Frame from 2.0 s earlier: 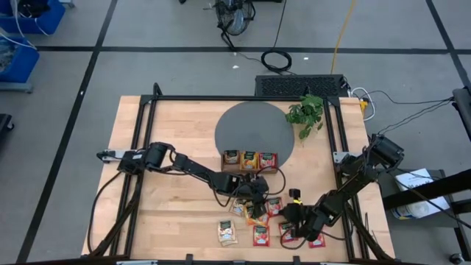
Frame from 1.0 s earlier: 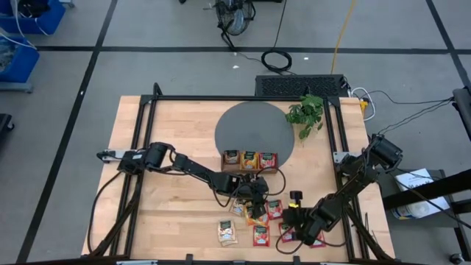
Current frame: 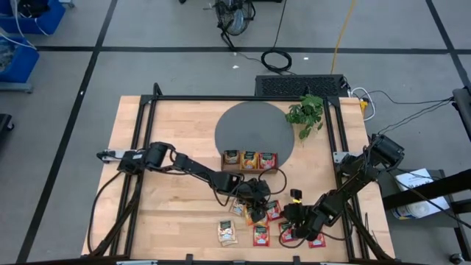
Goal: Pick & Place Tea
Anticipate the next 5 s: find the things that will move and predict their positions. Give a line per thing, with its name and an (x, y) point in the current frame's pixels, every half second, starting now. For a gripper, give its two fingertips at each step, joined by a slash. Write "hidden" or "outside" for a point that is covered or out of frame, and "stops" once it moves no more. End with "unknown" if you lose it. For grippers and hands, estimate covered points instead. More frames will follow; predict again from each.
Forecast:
robot's left gripper: (266, 202)/(268, 210) (268, 201)/(270, 209) (265, 200)/(267, 207) (266, 203)/(268, 211) (266, 206)/(266, 207) (269, 205)/(269, 205) (267, 205)/(267, 205) (262, 203)/(263, 206) (257, 201)/(259, 210) stops
robot's right gripper: (282, 214)/(282, 214) (281, 212)/(281, 212) (281, 212)/(281, 212) (278, 212)/(278, 212) (279, 209)/(279, 209) (277, 208)/(277, 208) (277, 216)/(277, 216) (270, 224)/(270, 224) (269, 221)/(269, 221) stops

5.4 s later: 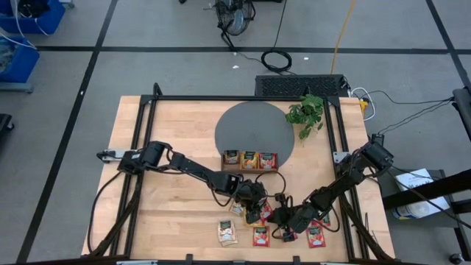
robot's left gripper: (257, 204)/(259, 212) (261, 206)/(261, 207) (261, 205)/(261, 206) (258, 206)/(258, 206) (258, 203)/(258, 203) (259, 204)/(259, 204) (260, 202)/(260, 202) (261, 200)/(261, 202) (260, 197)/(261, 209) (267, 201)/(267, 212) (269, 207)/(269, 208)
robot's right gripper: (268, 218)/(268, 218) (268, 218)/(268, 218) (273, 222)/(273, 222) (277, 216)/(277, 214) (276, 211)/(277, 201) (270, 205)/(271, 196) (266, 207)/(266, 200) (265, 201)/(265, 201) (268, 206)/(268, 206) (273, 207)/(273, 207) (273, 207)/(273, 207)

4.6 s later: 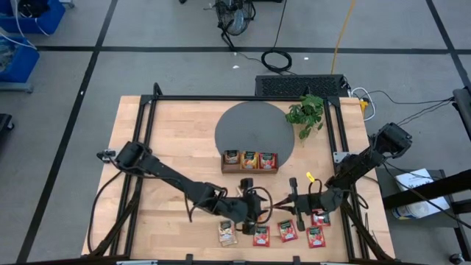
red tea packet: (271, 207) (271, 207) (270, 204) (269, 200) (267, 196) (266, 189) (267, 175) (269, 160) stops
robot's left gripper: (268, 201)/(268, 211) (269, 208)/(269, 208) (262, 205)/(262, 206) (262, 202)/(262, 202) (262, 202)/(262, 202) (249, 209)/(249, 215) (242, 222)/(242, 222) (242, 221)/(242, 222) (243, 217)/(243, 219) stops
robot's right gripper: (273, 207)/(273, 207) (273, 207)/(273, 207) (273, 210)/(273, 206) (265, 207)/(264, 199) (262, 203)/(262, 203) (264, 184)/(264, 184) (263, 159)/(263, 159) (266, 157)/(266, 157) (267, 158)/(267, 158) (265, 156)/(266, 151) (263, 161)/(263, 156)

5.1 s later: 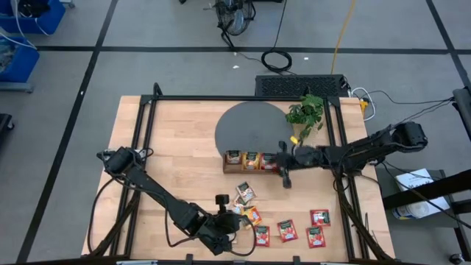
yellow tea packet: (252, 216) (252, 216) (251, 216) (250, 215) (251, 216) (251, 216) (250, 216) (245, 220) (250, 245) (259, 239) (267, 233)
robot's left gripper: (241, 217)/(242, 219) (247, 215)/(247, 217) (242, 221)/(242, 223) (241, 218)/(240, 225) (243, 214)/(241, 221) (245, 215)/(243, 220) (245, 215)/(245, 215) (240, 218)/(240, 219) (245, 242)/(245, 242) (259, 241)/(259, 241) (265, 226)/(265, 226)
robot's right gripper: (263, 170)/(263, 165) (267, 210)/(266, 209) (254, 221)/(254, 221) (253, 215)/(253, 215) (253, 215)/(253, 215) (253, 217)/(253, 217) (253, 217)/(253, 217) (253, 222)/(252, 220) (269, 233)/(262, 227) (273, 231)/(265, 226) (274, 232)/(267, 227)

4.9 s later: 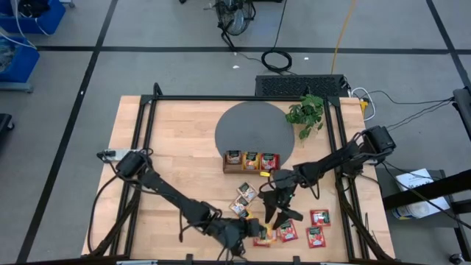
yellow tea packet: (266, 235) (269, 227) (266, 224) (261, 219) (262, 202) (265, 193) (265, 191) (267, 194) (267, 197) (264, 197) (261, 197)
robot's left gripper: (265, 229)/(264, 229) (266, 221)/(265, 221) (264, 219)/(263, 219) (250, 203)/(250, 205) (242, 218)/(242, 219) (234, 202)/(234, 203) (235, 210)/(234, 211) (239, 210)/(239, 210) (242, 193)/(242, 198) (245, 191)/(245, 201) (254, 195)/(254, 205)
robot's right gripper: (272, 230)/(265, 225) (271, 231)/(267, 228) (265, 226)/(265, 226) (260, 223)/(260, 222) (261, 205)/(261, 205) (263, 198)/(263, 198) (259, 190)/(259, 190) (261, 193)/(261, 193) (262, 197)/(262, 197) (257, 198)/(257, 198) (257, 198)/(257, 198)

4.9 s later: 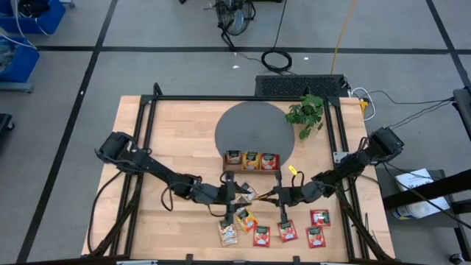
yellow tea packet: (261, 197) (259, 198) (256, 199) (253, 201) (253, 201) (253, 201) (254, 200) (255, 199) (256, 199) (256, 200) (257, 194)
robot's left gripper: (253, 193)/(253, 204) (256, 193)/(257, 200) (255, 198)/(255, 198) (250, 202)/(250, 202) (246, 206)/(246, 206) (249, 201)/(249, 201) (250, 200)/(250, 200) (252, 200)/(252, 200) (252, 200)/(252, 201) (244, 205)/(244, 210) (237, 213)/(237, 213)

